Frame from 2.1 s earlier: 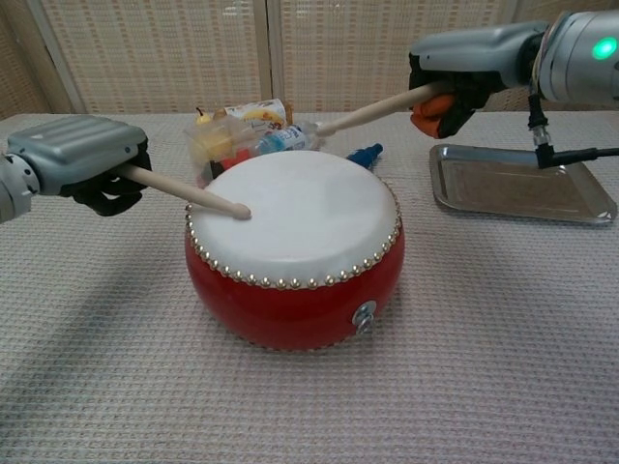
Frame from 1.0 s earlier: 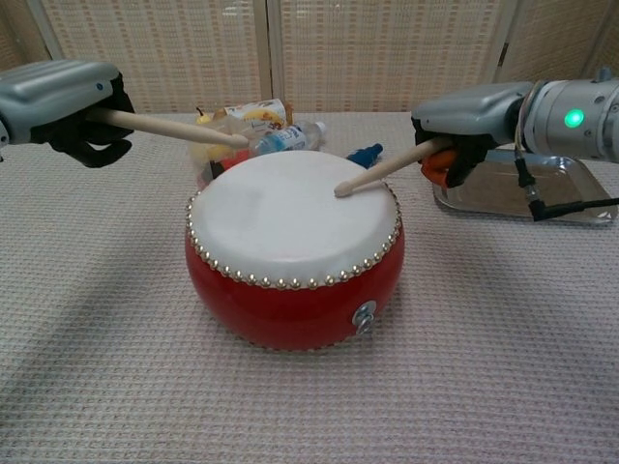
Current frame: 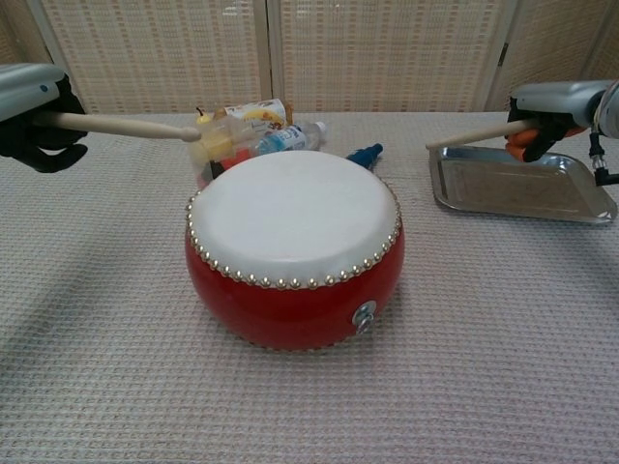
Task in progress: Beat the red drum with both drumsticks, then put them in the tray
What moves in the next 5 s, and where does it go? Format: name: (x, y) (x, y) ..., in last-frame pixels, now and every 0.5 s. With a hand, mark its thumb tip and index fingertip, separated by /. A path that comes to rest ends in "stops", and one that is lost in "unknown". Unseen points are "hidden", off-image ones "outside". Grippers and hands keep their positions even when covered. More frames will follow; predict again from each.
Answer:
wooden drumstick: (500, 130) (505, 155) (511, 182) (514, 199) stops
wooden drumstick: (104, 124) (86, 118) (75, 109) (81, 100) (128, 100) (197, 122) (224, 123) (236, 119) (246, 116) (251, 119) (253, 122)
left robot hand: (86, 148)/(81, 126) (71, 145)/(67, 121) (62, 138)/(57, 114) (66, 128)/(61, 105) (104, 123)/(99, 101) (159, 135)/(160, 112) (178, 133)/(183, 110) (188, 129)/(194, 106) (198, 127)/(205, 104) (201, 128)/(209, 105) (202, 130)/(211, 106)
right robot hand: (507, 148)/(513, 138) (512, 176)/(514, 163) (517, 186)/(503, 146) (511, 173)/(480, 111) (485, 121)/(444, 59) (426, 109)/(393, 60) (334, 142)/(322, 105) (285, 149)/(285, 117) (265, 159)/(269, 120) (255, 156)/(261, 125) (246, 149)/(254, 130)

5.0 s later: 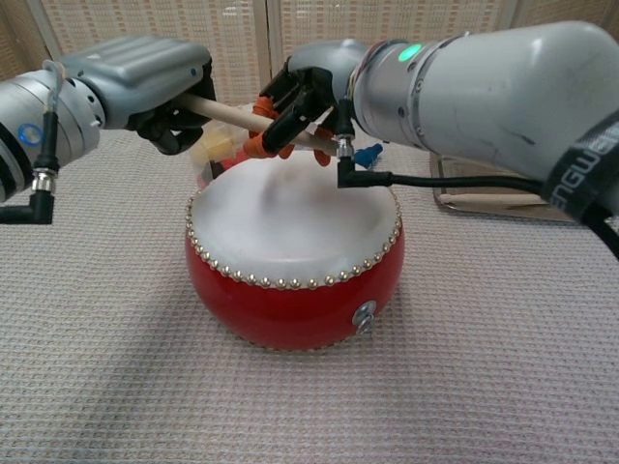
wooden drumstick: (253, 122) (251, 130) (251, 123) (253, 113) (256, 114) (252, 111) (259, 102) (290, 80) (359, 46) (471, 35) (553, 66)
left robot hand: (202, 130)/(211, 106) (202, 131)/(218, 109) (201, 125)/(221, 101) (200, 119)/(239, 95) (195, 126)/(254, 38) (187, 131)/(248, 33) (168, 125)/(228, 20) (134, 117)/(192, 11) (93, 117)/(147, 12) (58, 125)/(108, 20) (43, 126)/(90, 21)
right robot hand: (246, 149)/(254, 130) (244, 149)/(255, 129) (244, 143)/(256, 124) (246, 133)/(258, 116) (248, 135)/(260, 117) (250, 131)/(263, 111) (263, 120)/(276, 100) (298, 100)/(310, 78) (372, 68)/(384, 43) (486, 56)/(495, 31) (568, 83)/(576, 58)

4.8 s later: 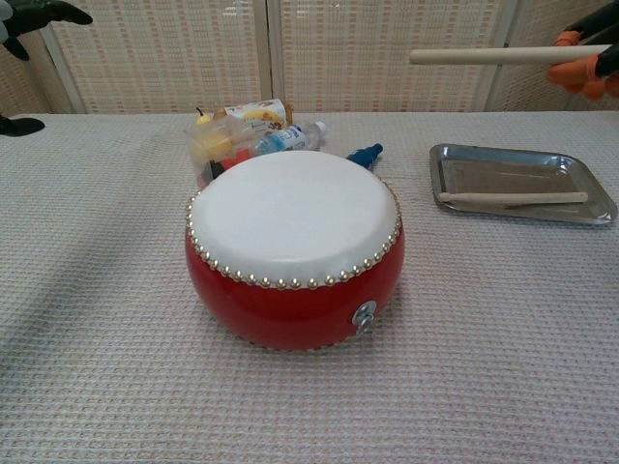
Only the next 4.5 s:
wooden drumstick: (533, 56) (584, 81) (604, 108) (583, 143) (557, 159) (537, 163) (540, 180) (548, 176) (543, 184) (545, 179)
left robot hand: (45, 126)/(92, 21) (40, 126)/(86, 21) (35, 125)/(79, 22) (28, 129)/(72, 27) (18, 130)/(60, 28) (13, 130)/(53, 26) (7, 127)/(46, 25) (1, 127)/(39, 24) (0, 121)/(18, 16) outside
right robot hand: (548, 74)/(556, 50) (597, 96)/(605, 71) (617, 121)/(617, 99) (601, 153)/(607, 133) (571, 168)/(576, 148) (554, 171)/(557, 151) (554, 177)/(554, 129) (557, 178)/(552, 120) (617, 102)/(604, 42) outside

